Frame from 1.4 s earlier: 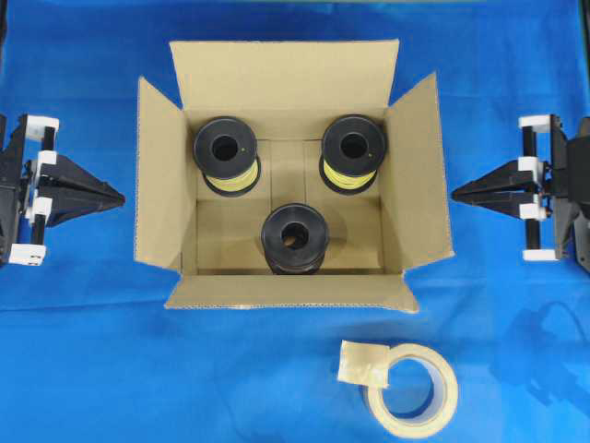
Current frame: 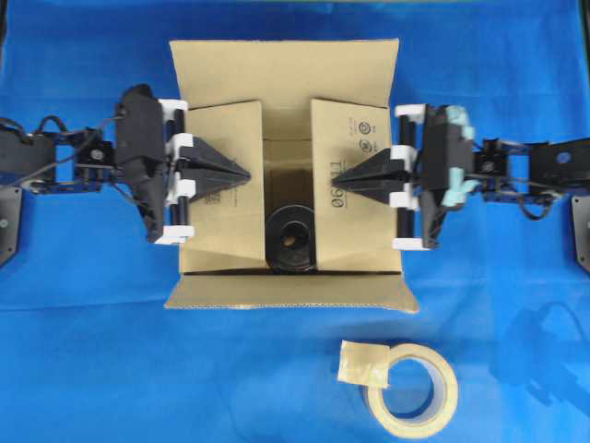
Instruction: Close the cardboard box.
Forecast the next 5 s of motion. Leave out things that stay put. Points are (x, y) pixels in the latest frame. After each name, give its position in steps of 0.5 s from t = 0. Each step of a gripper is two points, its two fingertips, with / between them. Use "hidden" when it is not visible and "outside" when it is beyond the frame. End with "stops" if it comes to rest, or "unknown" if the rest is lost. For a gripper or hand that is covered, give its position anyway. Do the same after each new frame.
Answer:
cardboard box: (289, 175) (289, 175) (289, 173) (289, 169) (289, 167) (289, 167) (289, 167) (289, 163) (289, 157) stops
robot's left gripper: (248, 176)/(248, 180) (263, 176)/(264, 179) (308, 116)/(309, 119) (327, 103)/(328, 106) (326, 104)/(327, 107) (325, 104)/(326, 108) (321, 106)/(322, 109) (321, 106)/(322, 110) (321, 106)/(322, 109) (321, 106)/(322, 110) (325, 101)/(325, 105)
robot's right gripper: (335, 187)/(335, 180) (324, 189)/(324, 183) (323, 189)/(324, 182) (323, 189)/(324, 182) (324, 189)/(325, 182) (355, 232)/(354, 223) (396, 364)/(393, 355) (387, 352)/(384, 344) (383, 251)/(382, 243) (377, 226)/(377, 219) (375, 226)/(376, 219)

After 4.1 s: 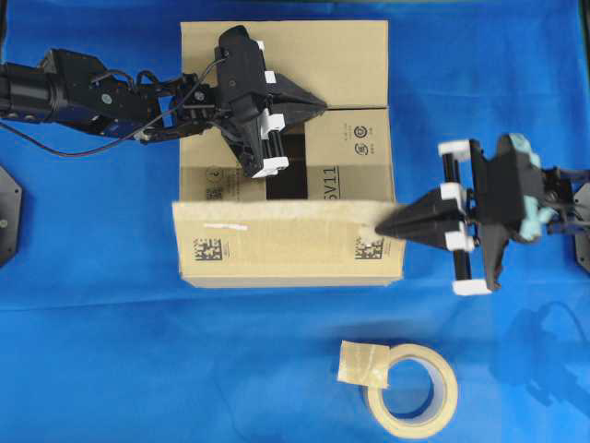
cardboard box: (289, 156) (289, 156) (289, 156) (289, 156) (289, 158) (289, 160) (289, 186) (290, 197) stops
robot's left gripper: (321, 106)/(322, 110) (321, 106)/(322, 110) (328, 94)/(328, 98) outside outside outside/(282, 2) (280, 66)/(280, 70) (267, 141)/(267, 145) (258, 158)/(259, 162) (258, 158)/(259, 161) (251, 166)/(252, 170)
robot's right gripper: (381, 234)/(381, 227) (376, 226)/(376, 219) (375, 226)/(376, 219) (375, 224)/(375, 217) (374, 223)/(374, 216) (374, 221)/(374, 214) (373, 220)/(374, 213) (372, 216)/(372, 209) (371, 198)/(371, 191) (372, 184)/(374, 178) (373, 184)/(374, 178)

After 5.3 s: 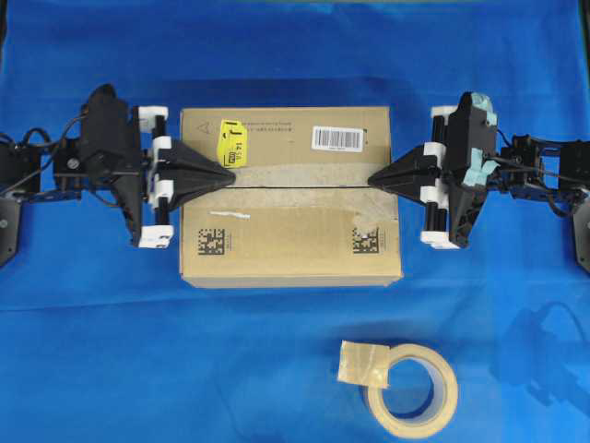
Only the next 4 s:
robot's left gripper: (232, 177)/(232, 181) (219, 183)/(219, 187) (219, 185)/(219, 189) stops

